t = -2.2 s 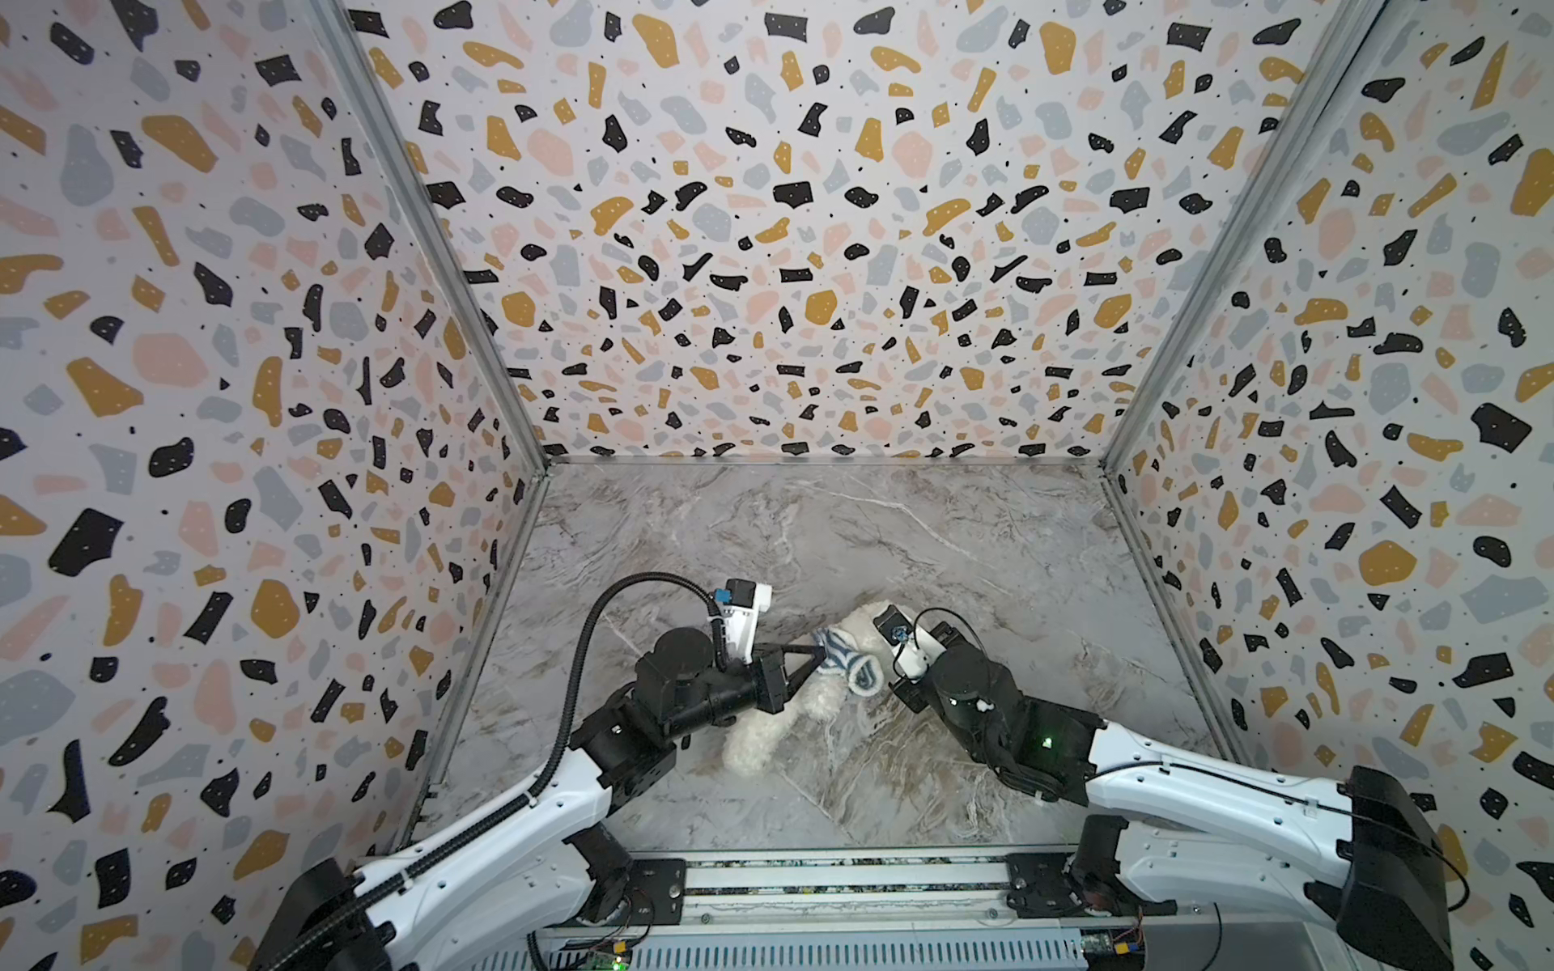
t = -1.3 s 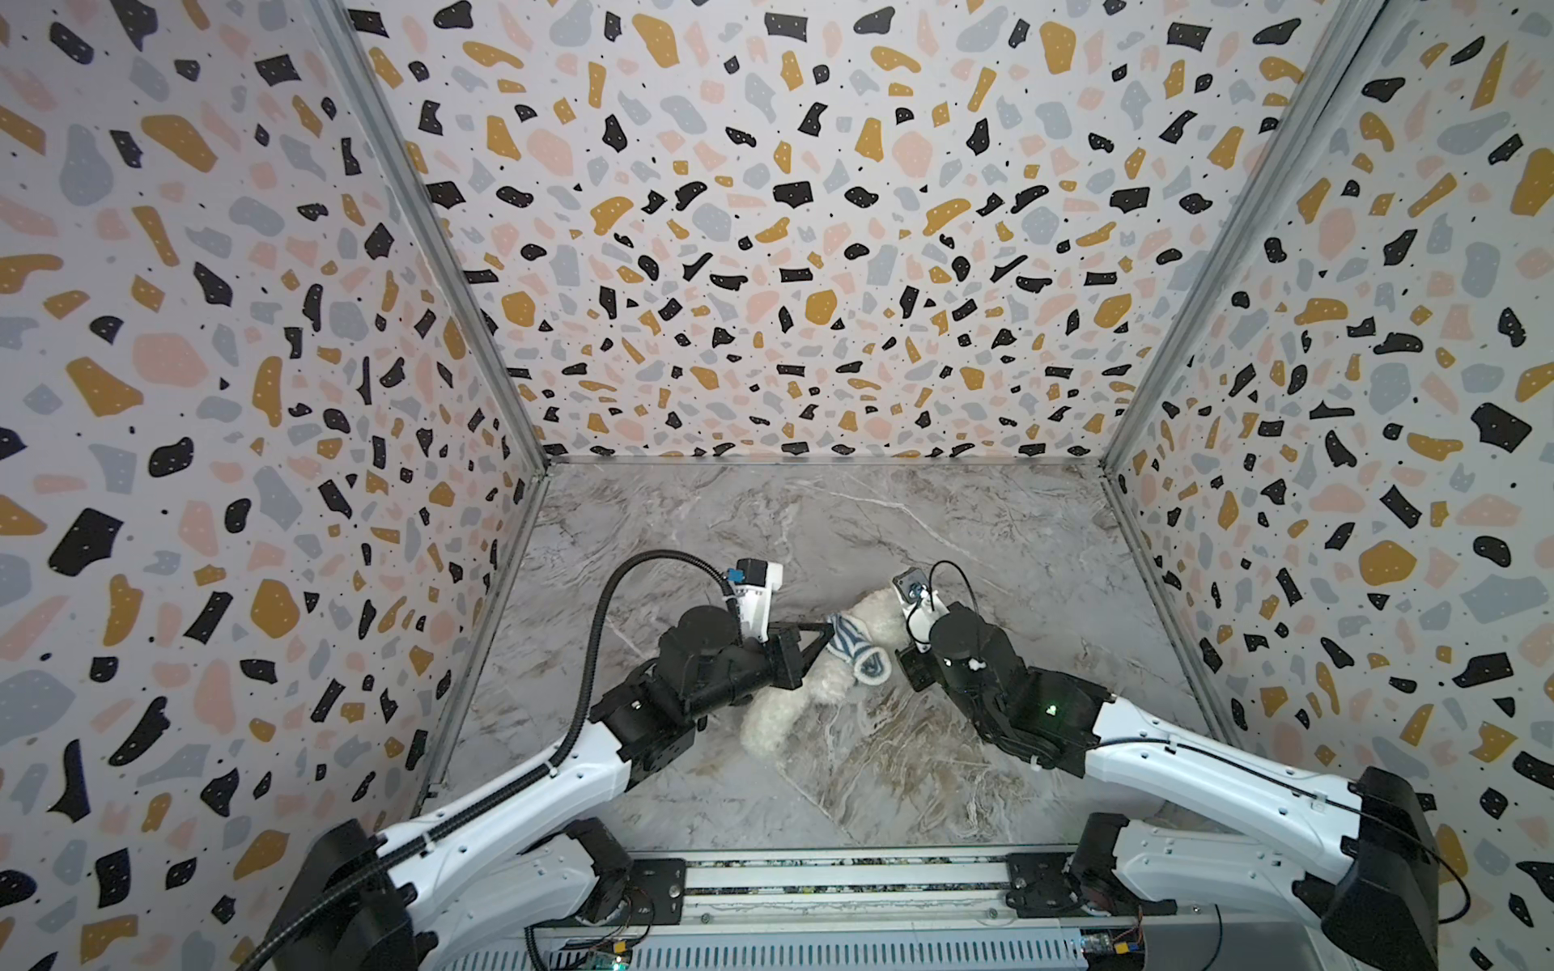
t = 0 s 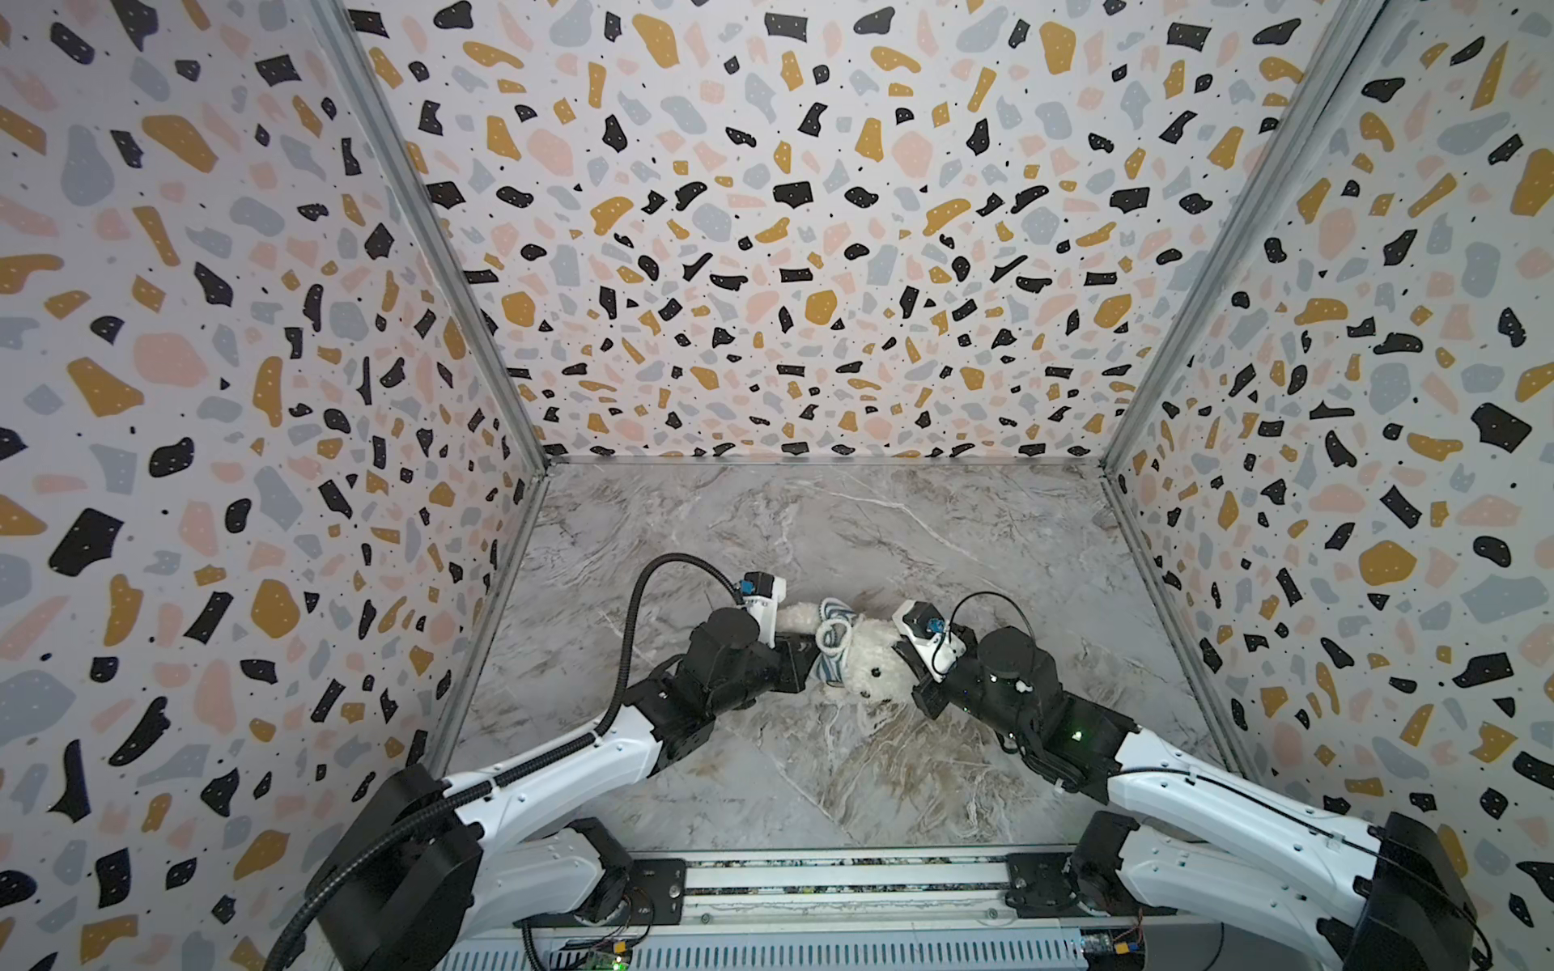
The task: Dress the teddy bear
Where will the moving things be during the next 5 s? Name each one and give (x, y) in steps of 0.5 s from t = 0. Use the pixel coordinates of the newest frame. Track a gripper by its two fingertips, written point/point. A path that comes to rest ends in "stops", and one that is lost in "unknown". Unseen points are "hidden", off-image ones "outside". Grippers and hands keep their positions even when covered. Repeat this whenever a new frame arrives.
white teddy bear: (843, 653) (845, 653) (845, 653) (840, 653) (840, 660) (840, 660) (840, 660) (833, 665) (813, 660) (816, 677) (820, 681)
blue and white striped sweater: (833, 643) (835, 641) (835, 641) (825, 643) (828, 655) (830, 655) (830, 655) (821, 658) (799, 653) (804, 672) (804, 678)
robot's left gripper: (817, 642)/(824, 642) (822, 647)/(837, 649) (834, 650)/(835, 650) (810, 645)/(810, 645) (798, 661)/(810, 664) (809, 672)/(823, 676) (822, 677)/(822, 677) (796, 652)/(796, 652) (752, 647)/(752, 647) (774, 650)/(780, 652) (777, 655)/(787, 659)
robot's right gripper: (888, 639)/(889, 638) (881, 641)/(882, 640) (881, 641)/(882, 640) (890, 637)/(890, 636) (888, 643)/(889, 642) (884, 649)/(885, 648) (885, 647)/(885, 646) (888, 647)/(888, 646) (890, 652)/(891, 651) (871, 674)/(871, 673) (866, 676)/(866, 675)

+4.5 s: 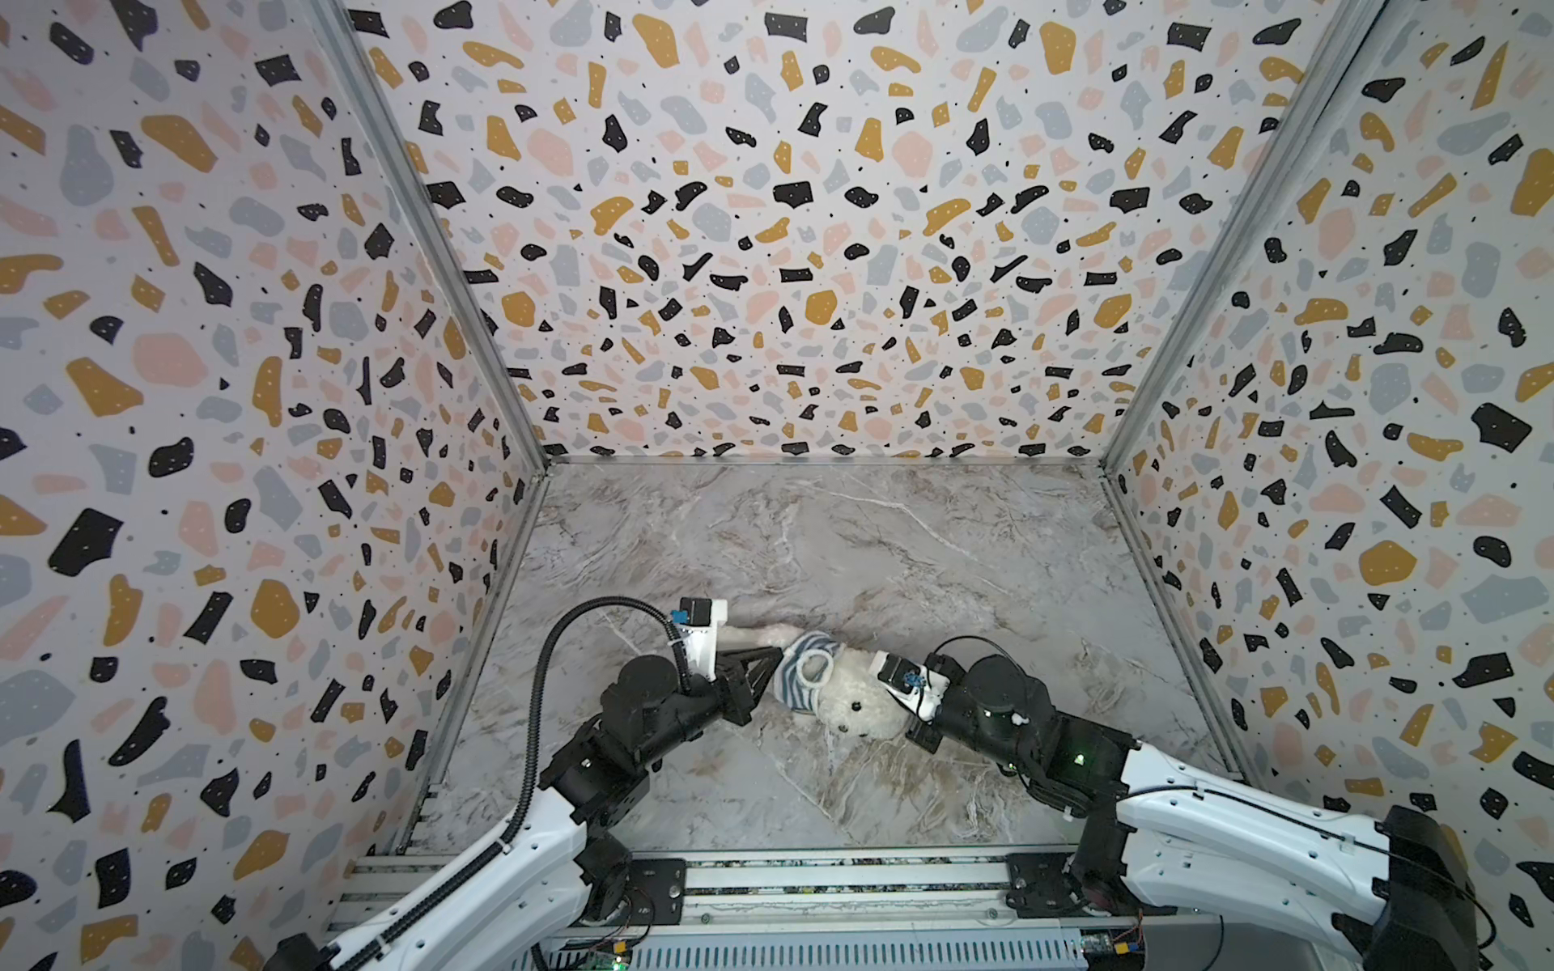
robot's left gripper: (774, 650)/(780, 652) (777, 655)/(787, 659) (781, 670)/(789, 672) (781, 674)/(791, 677) (777, 671)/(777, 671) (746, 656)/(746, 656) (732, 668)/(732, 668) (726, 664)/(726, 664) (749, 664)/(749, 664) (782, 672)/(782, 672) (799, 663)/(799, 663)

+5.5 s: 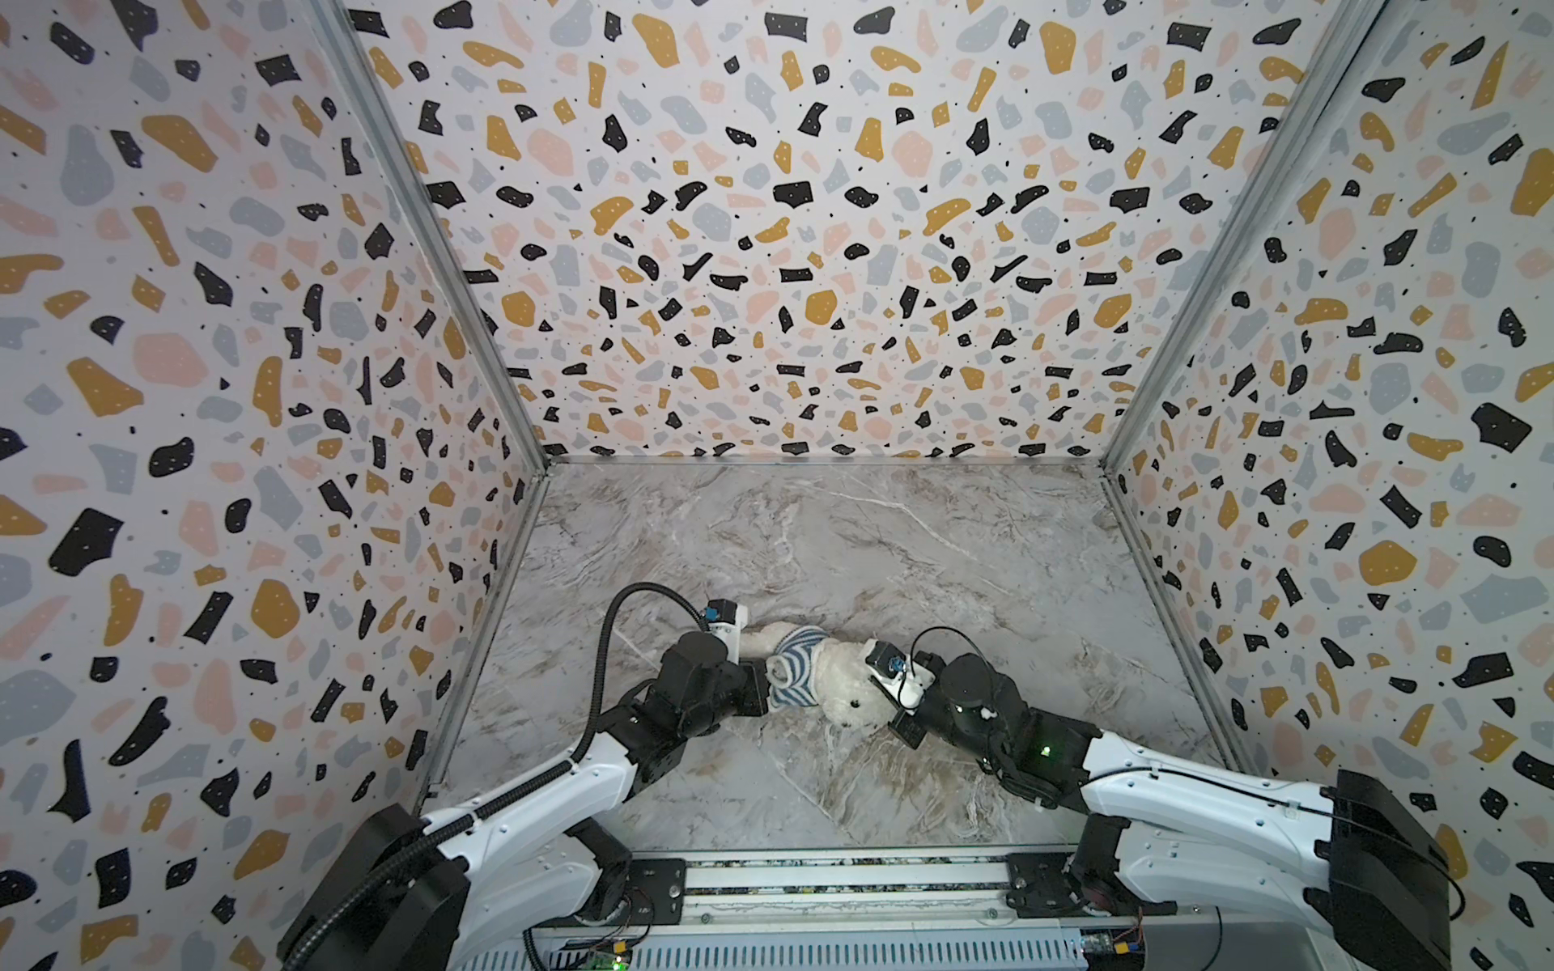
white teddy bear: (816, 672) (818, 672) (825, 660) (840, 655) (847, 653) (850, 648) (850, 648) (850, 647) (850, 645) (854, 642) (863, 639)
blue and white striped sweater: (794, 668) (787, 668) (811, 653) (830, 646) (835, 642) (838, 638) (838, 638) (838, 638) (838, 637) (841, 633) (856, 629)
robot's left gripper: (777, 668)/(777, 668) (742, 644)/(766, 645) (723, 635)/(754, 639) (769, 644)/(798, 648) (785, 644)/(807, 646) (794, 640)/(813, 642) (792, 645)/(811, 647) (793, 646)/(812, 648) (793, 648)/(812, 650) (788, 646)/(809, 648) (765, 640)/(795, 642)
robot's right gripper: (862, 671)/(863, 671) (861, 662)/(862, 661) (890, 646)/(891, 646) (906, 633)/(907, 633) (918, 618)/(941, 608) (919, 699)/(945, 690) (891, 719)/(916, 708) (886, 709)/(903, 701) (886, 695)/(894, 692) (885, 685)/(886, 684) (893, 685)/(894, 684)

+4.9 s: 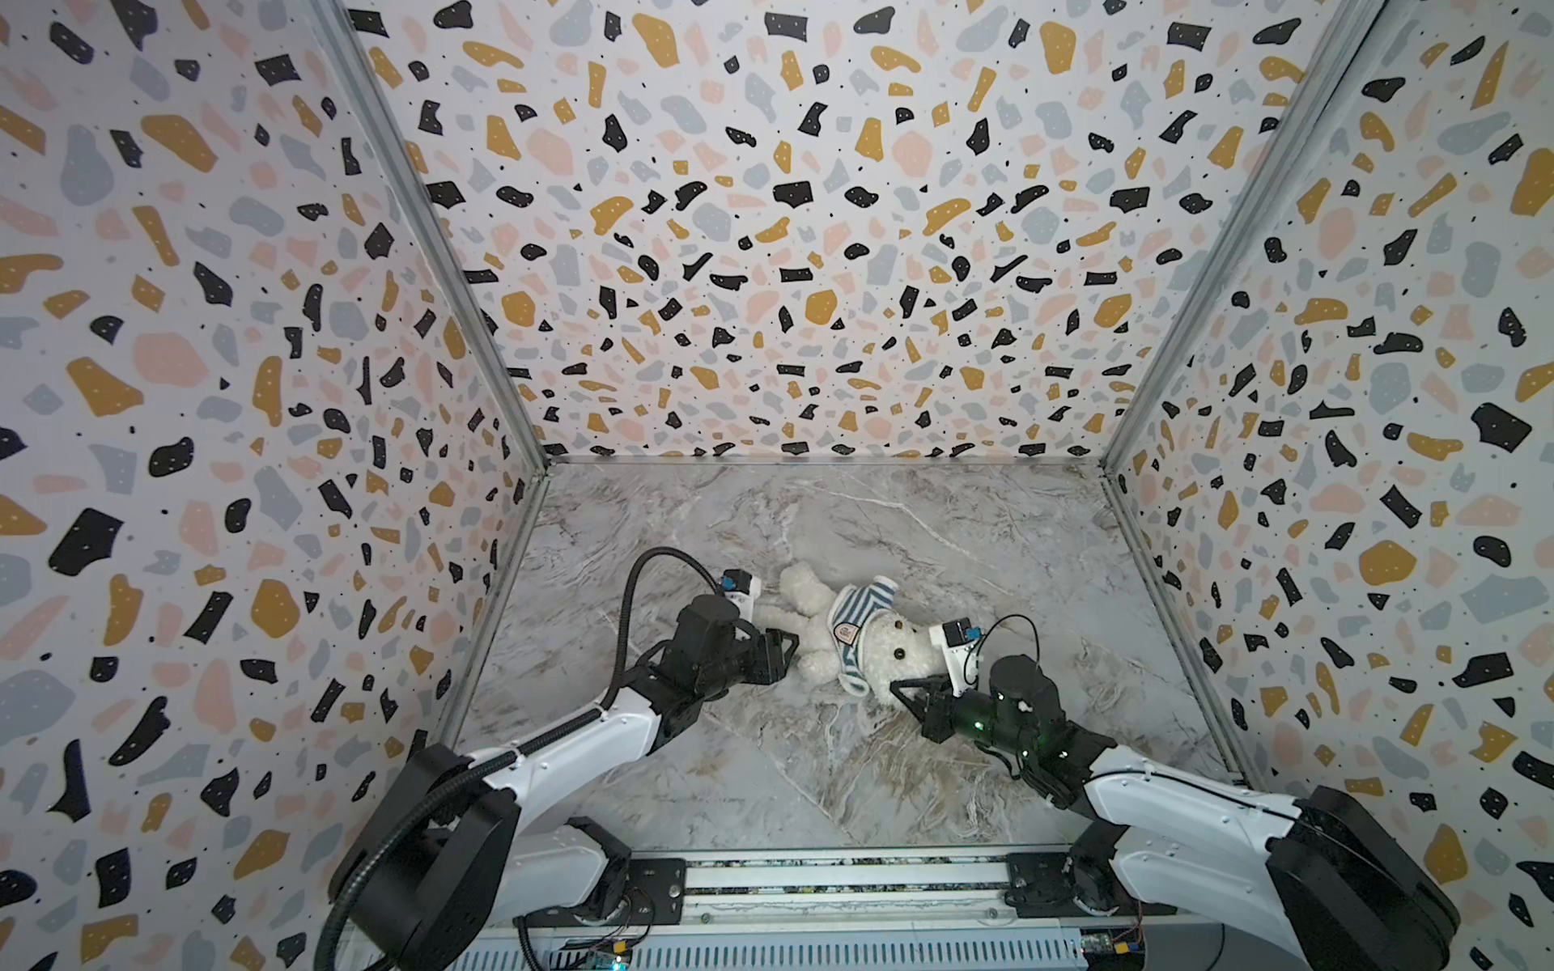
blue and white striped sweater: (855, 629) (862, 629) (864, 629) (864, 629) (864, 629) (864, 629) (861, 635) (853, 651) (844, 667) stops
robot's left gripper: (769, 640)/(798, 642) (787, 642)/(809, 646) (826, 646)/(835, 646) (832, 643)/(842, 643) (838, 642)/(844, 642) (843, 643)/(847, 643) (847, 656)/(847, 656) (829, 688)/(829, 688) (819, 724)/(819, 724) (813, 737)/(813, 737) (783, 712)/(783, 712)
robot's right gripper: (892, 684)/(893, 683) (894, 683)/(895, 682) (891, 686)/(893, 686) (891, 687)/(892, 686) (890, 688)/(892, 687) (890, 689)/(891, 688) (895, 682)/(896, 682) (913, 681)/(914, 681) (920, 682)/(922, 682) (927, 683)/(929, 683) (934, 693)/(936, 693)

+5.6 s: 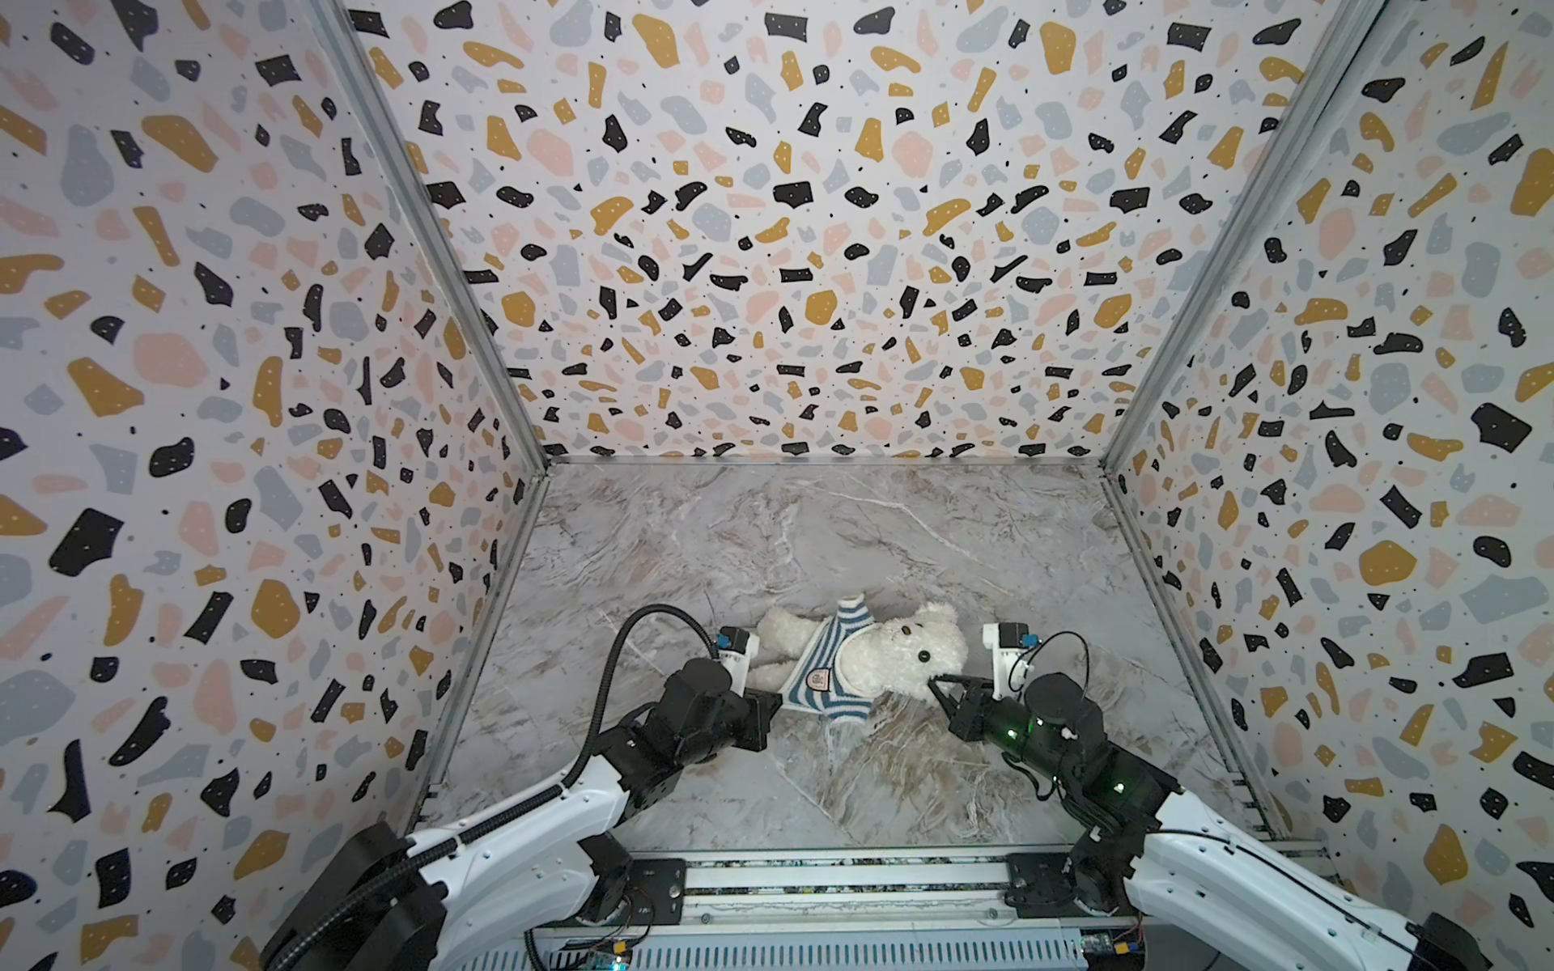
white teddy bear: (862, 655) (868, 638) (870, 630) (866, 629) (861, 629) (856, 628) (851, 625) (849, 624) (846, 624) (843, 624) (824, 648)
blue and white striped sweater: (828, 665) (844, 643) (842, 636) (837, 635) (832, 634) (827, 633) (822, 629) (817, 628) (807, 624) (796, 621) (792, 641)
robot's left gripper: (779, 698)/(779, 698) (770, 681)/(800, 688) (786, 676)/(814, 680) (806, 661)/(824, 662) (816, 642)/(832, 642) (792, 645)/(805, 647) (803, 643)/(813, 642) (795, 632)/(795, 632) (765, 628)/(765, 628) (759, 633)/(759, 633) (764, 655)/(764, 655)
robot's right gripper: (931, 675)/(932, 675) (904, 664)/(906, 665) (902, 661)/(903, 662) (894, 650)/(896, 652) (883, 651)/(884, 652) (883, 637)/(884, 638) (875, 634)/(876, 636) (877, 633)/(878, 634) (880, 632)/(881, 634) (882, 633)/(883, 634) (885, 630)/(896, 644)

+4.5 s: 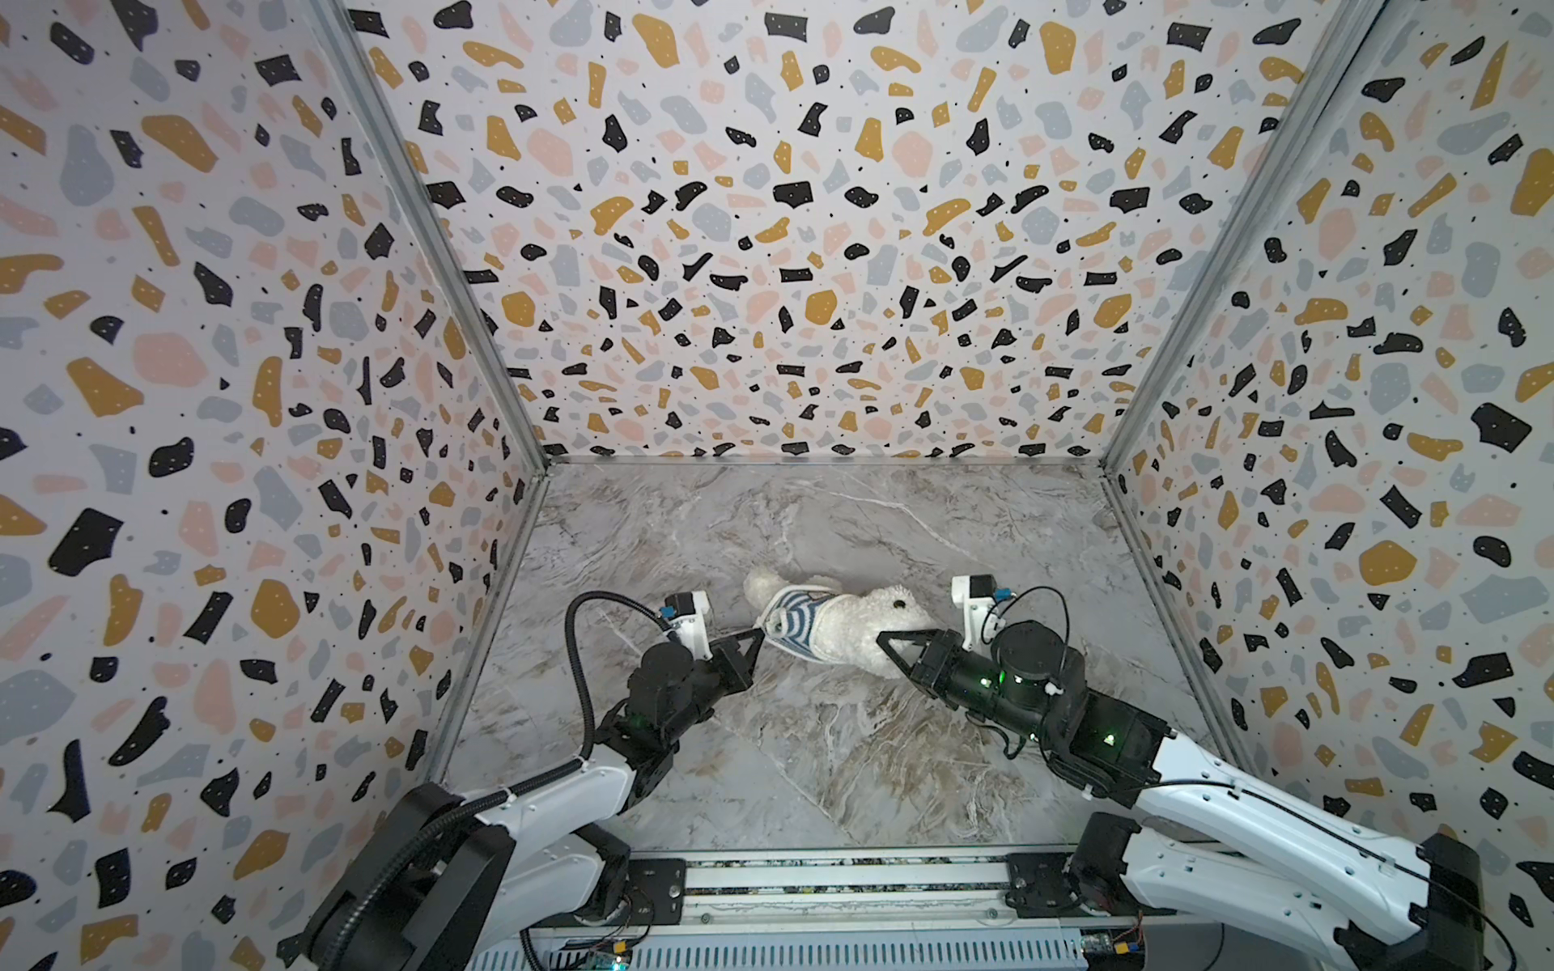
white teddy bear: (843, 624) (824, 648) (813, 663) (812, 662) (811, 662) (811, 668) (821, 658) (840, 633) (848, 614) (849, 602) (850, 592)
blue and white striped sweater: (796, 621) (792, 641) (789, 654) (789, 655) (787, 658) (782, 663) (794, 656) (824, 629) (838, 607) (839, 596) (840, 587)
robot's left gripper: (759, 633)/(759, 633) (764, 655)/(764, 655) (768, 656)/(768, 656) (768, 655)/(768, 655) (768, 655)/(768, 655) (753, 660)/(753, 660) (758, 660)/(758, 660) (786, 622)/(793, 621) (790, 616)/(809, 615) (798, 583)/(823, 584) (799, 559)/(827, 559)
robot's right gripper: (882, 633)/(883, 634) (885, 630)/(896, 644) (839, 654)/(869, 650) (854, 694)/(887, 680) (865, 696)/(876, 691) (866, 679)/(866, 679) (895, 638)/(896, 638) (921, 627)/(921, 627) (914, 616)/(942, 616) (916, 621)/(952, 621) (901, 603)/(935, 603)

